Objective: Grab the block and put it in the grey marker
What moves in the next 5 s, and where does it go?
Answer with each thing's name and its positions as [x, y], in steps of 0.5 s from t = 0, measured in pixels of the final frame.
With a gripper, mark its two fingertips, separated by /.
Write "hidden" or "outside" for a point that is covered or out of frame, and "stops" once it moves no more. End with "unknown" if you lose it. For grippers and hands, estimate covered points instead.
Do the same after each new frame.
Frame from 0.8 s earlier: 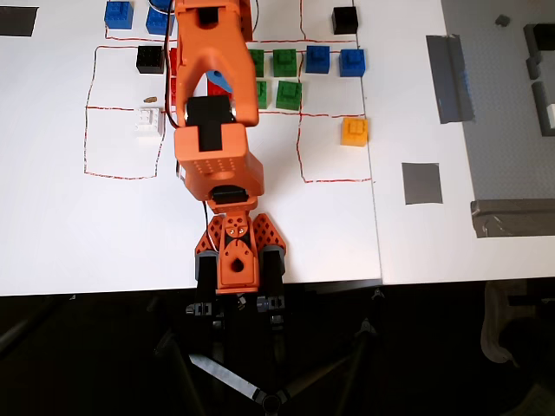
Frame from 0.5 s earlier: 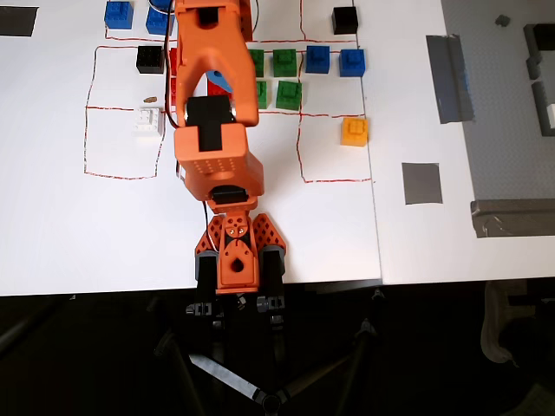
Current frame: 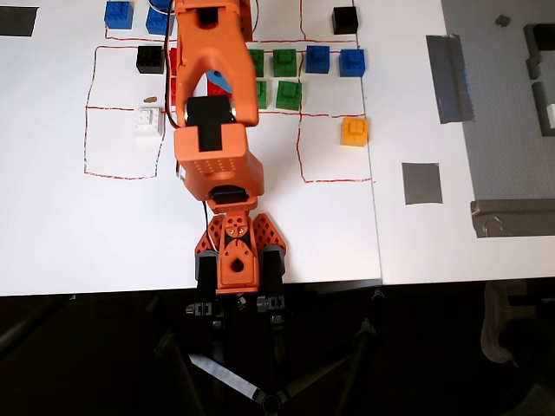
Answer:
orange and blue gripper: [232, 95]/[231, 85] [232, 95]/[231, 78] [260, 87]/[263, 64] [288, 79]/[296, 50] [310, 72]/[323, 38] [314, 68]/[327, 36] [314, 70]/[327, 40] [315, 69]/[325, 43] [315, 68]/[324, 46] [320, 70]/[329, 50] [332, 75]/[342, 55]

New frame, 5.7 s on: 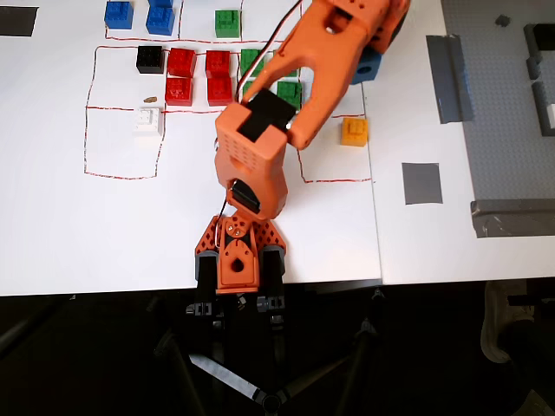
blue block: hidden [411, 129] [423, 166] [425, 172] [426, 177] [428, 183] stops
orange and blue gripper: [349, 81]/[360, 63] [402, 136]/[421, 122] [414, 172]/[434, 161] [415, 176]/[439, 165] [416, 180]/[445, 169] [417, 185]/[451, 172] [358, 134]/[384, 110] [269, 102]/[277, 67] [236, 96]/[235, 60] [232, 98]/[231, 62] [232, 99]/[231, 62]

